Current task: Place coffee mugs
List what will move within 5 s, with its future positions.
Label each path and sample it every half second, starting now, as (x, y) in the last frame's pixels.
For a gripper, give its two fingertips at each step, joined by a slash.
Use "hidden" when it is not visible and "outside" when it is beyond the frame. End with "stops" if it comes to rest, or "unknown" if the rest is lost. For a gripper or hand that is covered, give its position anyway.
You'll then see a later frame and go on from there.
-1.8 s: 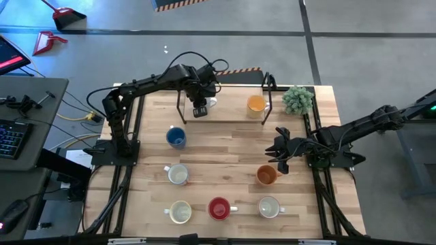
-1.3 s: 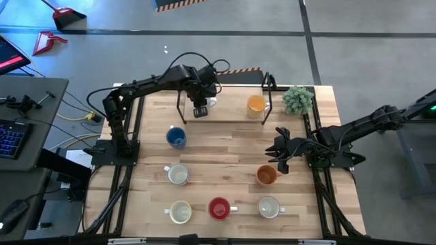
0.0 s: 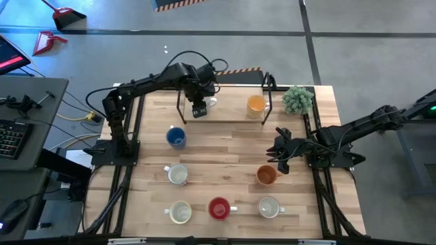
white mug: (203, 103) (203, 103) (203, 103) (203, 103) (202, 101) (199, 95) (195, 88) stops
robot's left gripper: (202, 102)/(203, 108) (203, 99)/(204, 105) (203, 100)/(205, 107) (202, 102)/(203, 108) (204, 103)/(204, 104) (201, 99)/(201, 99) (197, 92)/(197, 92) stops

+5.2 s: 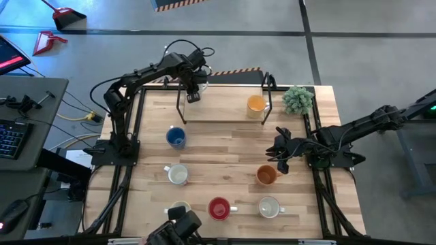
robot's left gripper: (196, 91)/(196, 92) (195, 90)/(195, 92) (194, 86)/(196, 92) (196, 85)/(197, 92) (199, 109)/(198, 116) (186, 127)/(187, 134) (179, 128)/(180, 134) (182, 126)/(183, 132) (182, 125)/(184, 131) (182, 127)/(183, 133) (182, 129)/(182, 135)
robot's right gripper: (266, 154)/(266, 152) (266, 154)/(266, 152) (266, 154)/(266, 152) (266, 155)/(267, 153) (268, 150)/(269, 148) (271, 147)/(271, 145) (271, 145)/(271, 144) (271, 150)/(271, 148) (250, 155)/(250, 153) (226, 184)/(226, 181) (219, 201)/(219, 193)

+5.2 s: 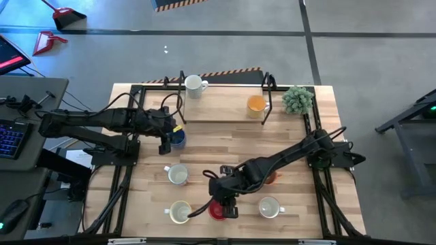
red mug: (220, 208) (220, 208) (220, 208) (218, 208) (220, 195) (219, 161) (222, 126) (231, 99) (241, 80) (248, 76) (251, 79)
robot's right gripper: (219, 202)/(219, 194) (219, 204)/(219, 197) (218, 205)/(218, 198) (215, 200)/(215, 200) (216, 190)/(216, 190) (217, 149)/(217, 149) (221, 114)/(221, 114) (228, 87)/(228, 87) (243, 69)/(243, 69) (245, 68)/(245, 68) (250, 71)/(250, 71)

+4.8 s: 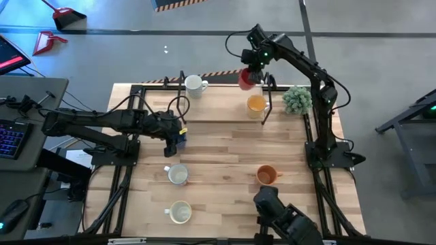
red mug: (249, 79) (253, 80) (252, 84) (253, 84) (251, 88) stops
robot's right gripper: (248, 71)/(248, 71) (252, 73)/(252, 73) (251, 77)/(251, 77) (251, 79)/(251, 79) (250, 81)/(250, 81) (249, 83)/(249, 83) (249, 84)/(249, 83) (249, 85)/(250, 83) (250, 85)/(251, 81) (243, 75)/(244, 70) (250, 99)/(250, 92)

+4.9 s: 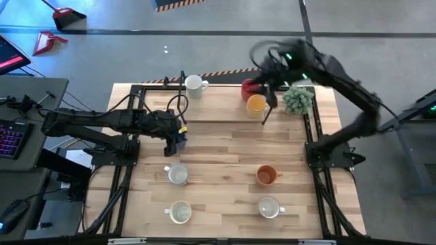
blue mug: (176, 137) (176, 137) (176, 137) (176, 137) (178, 137) (183, 137) (185, 137) (197, 124) (207, 106) (214, 93) (216, 95)
robot's left gripper: (187, 133)/(188, 139) (193, 131)/(193, 137) (189, 128)/(190, 134) (177, 133)/(178, 139) (176, 141)/(176, 147) (180, 141)/(179, 147) (184, 148)/(184, 148) (198, 138)/(198, 138) (208, 111)/(208, 111) (214, 99)/(214, 99) (216, 99)/(216, 99)
robot's right gripper: (247, 93)/(247, 86) (253, 131)/(252, 124) (252, 142)/(253, 136) (253, 138)/(254, 132) (253, 137)/(255, 132) (253, 138)/(255, 132) (253, 139)/(254, 133) stops

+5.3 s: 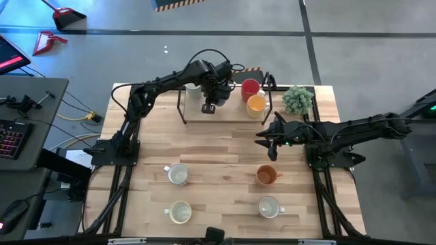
blue mug: (217, 97) (213, 102) stops
robot's left gripper: (216, 103)/(216, 103) (212, 109)/(212, 109) (210, 107)/(210, 107) (211, 111)/(211, 111) (211, 112)/(211, 112) (210, 110)/(210, 111) (211, 108)/(210, 113) (212, 104)/(210, 113) (208, 106)/(206, 115) (185, 107)/(185, 117) (175, 114)/(175, 124)
robot's right gripper: (254, 141)/(255, 136) (255, 141)/(256, 136) (254, 141)/(255, 135) (254, 140)/(255, 135) (254, 140)/(255, 135) (254, 140)/(255, 135) (254, 140)/(255, 135) (254, 141)/(255, 135) (253, 140)/(254, 134) (246, 114)/(248, 107) (214, 105)/(216, 99)

